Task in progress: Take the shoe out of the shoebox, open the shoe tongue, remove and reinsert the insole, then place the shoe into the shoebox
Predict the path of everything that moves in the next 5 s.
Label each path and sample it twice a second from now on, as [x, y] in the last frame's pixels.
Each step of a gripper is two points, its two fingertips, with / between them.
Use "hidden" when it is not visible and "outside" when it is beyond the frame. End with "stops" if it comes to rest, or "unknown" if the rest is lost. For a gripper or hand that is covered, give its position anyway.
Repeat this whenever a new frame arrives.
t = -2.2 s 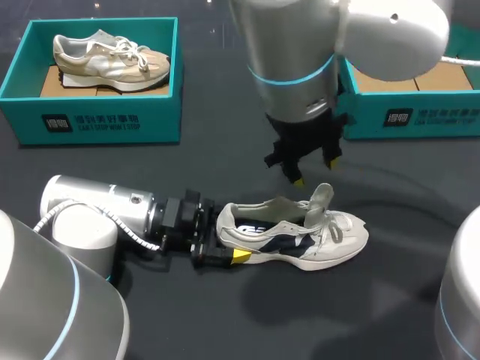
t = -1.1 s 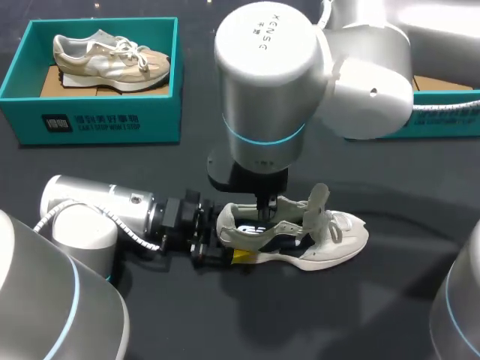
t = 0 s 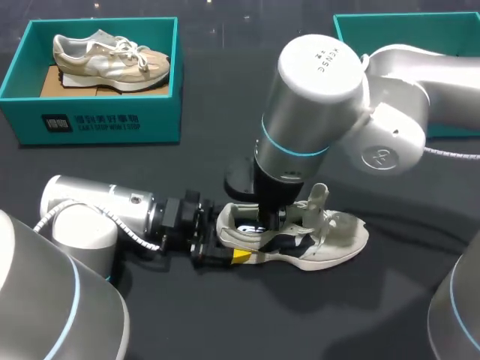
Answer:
black and blue insole: [288, 236] [288, 236] [288, 236] [288, 236] [288, 236] [288, 236] [288, 236] [288, 235] [284, 232] [276, 228] [268, 223]
robot's right gripper: [261, 222]/[261, 222] [262, 226]/[262, 226] [270, 229]/[270, 229] [284, 231]/[286, 222] [282, 238]/[283, 224] [280, 246]/[282, 237] [281, 247]/[282, 241] [286, 237]/[286, 235] [293, 228]/[293, 226] [287, 214]/[287, 213] [263, 213]/[262, 212]

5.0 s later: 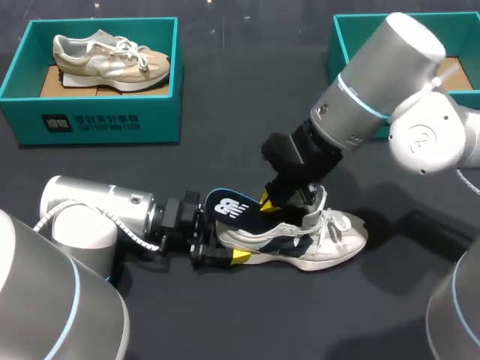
black and blue insole: [268, 223] [267, 223] [267, 223] [266, 223] [262, 221] [254, 210] [252, 188] [250, 167] [268, 164] [287, 160] [305, 160]
robot's right gripper: [263, 213]/[262, 212] [263, 214]/[259, 202] [264, 212]/[258, 197] [254, 217]/[250, 208] [247, 218]/[246, 217] [230, 208]/[229, 207] [212, 185]/[211, 183] [232, 159]/[232, 157] [250, 131]/[250, 129] [264, 127]/[263, 126] [298, 150]/[298, 148]

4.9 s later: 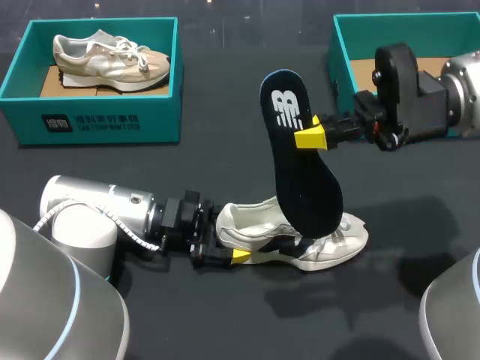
black and blue insole: [301, 157] [320, 172] [329, 181] [331, 174] [332, 167] [328, 161] stops
robot's left gripper: [252, 224]/[250, 255] [252, 224]/[250, 255] [252, 224]/[250, 255] [252, 224]/[250, 255] [252, 224]/[250, 255] [252, 224]/[250, 255] [250, 223]/[245, 257] [229, 214]/[225, 247] [215, 211]/[196, 246] [223, 204]/[208, 235] [225, 199]/[219, 225]
robot's right gripper: [295, 144]/[294, 142] [320, 159]/[319, 158] [327, 167]/[326, 165] [325, 154]/[325, 152] [331, 152]/[330, 150] [324, 142]/[323, 141] stops

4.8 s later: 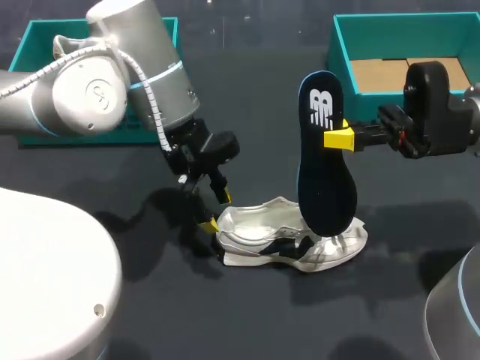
white and navy sneaker: [291, 236] [291, 236] [291, 236] [291, 236] [291, 236] [291, 236] [290, 235] [286, 232] [283, 228] [276, 224] [266, 217]
robot's left gripper: [224, 205]/[214, 231] [229, 195]/[226, 226] [232, 202]/[227, 235] [256, 191]/[253, 226] [272, 185]/[271, 220] [277, 195]/[277, 223] [279, 213]/[278, 224] [277, 220]/[277, 221] [272, 210]/[271, 211] [270, 199]/[269, 200] [273, 197]/[272, 197]

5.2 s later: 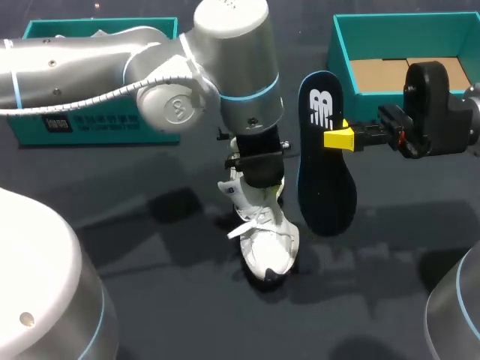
white and navy sneaker: [263, 213] [261, 218] [266, 221] [269, 223] stops
black and blue insole: [326, 158] [326, 158] [326, 158] [326, 158] [326, 158] [326, 158] [326, 158] [328, 151] [328, 135] [329, 129] [328, 127]
robot's left gripper: [271, 193]/[270, 193] [270, 201]/[268, 201] [275, 205]/[274, 205] [293, 203]/[281, 203] [317, 163]/[277, 169] [302, 148]/[266, 159] [307, 114]/[280, 133] [301, 91]/[281, 121] [287, 81]/[274, 117] [284, 79]/[274, 117] [277, 77]/[268, 115]
robot's right gripper: [323, 141]/[322, 139] [322, 141]/[322, 139] [322, 141]/[322, 139] [322, 141]/[322, 139] [322, 141]/[322, 139] [322, 141]/[322, 139] [322, 141]/[322, 139] [325, 135]/[324, 134] [331, 112]/[330, 111] [331, 98]/[330, 98] [330, 102]/[329, 102]

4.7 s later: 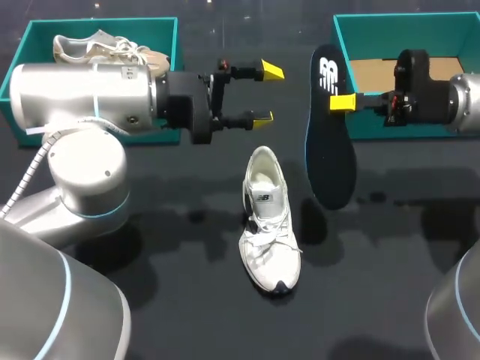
black and blue insole: [330, 130] [326, 125] [322, 121] [318, 119] [312, 117] [310, 114] [309, 109] [294, 112] [275, 116] [265, 108] [259, 92]
robot's left gripper: [281, 78]/[272, 116] [278, 79]/[270, 118] [286, 78]/[277, 117] [296, 82]/[288, 120] [298, 90]/[292, 114] [302, 97]/[298, 110] [302, 104]/[301, 108] [294, 102]/[294, 104] [270, 109]/[270, 112] [256, 110]/[256, 113] [253, 96]/[253, 99]
robot's right gripper: [329, 104]/[328, 104] [326, 95]/[326, 96] [320, 92]/[320, 93] [312, 86]/[312, 88] [305, 86]/[304, 88] [301, 84]/[301, 86] [300, 82]/[300, 84] [306, 78]/[304, 93] [329, 75]/[321, 109] stops

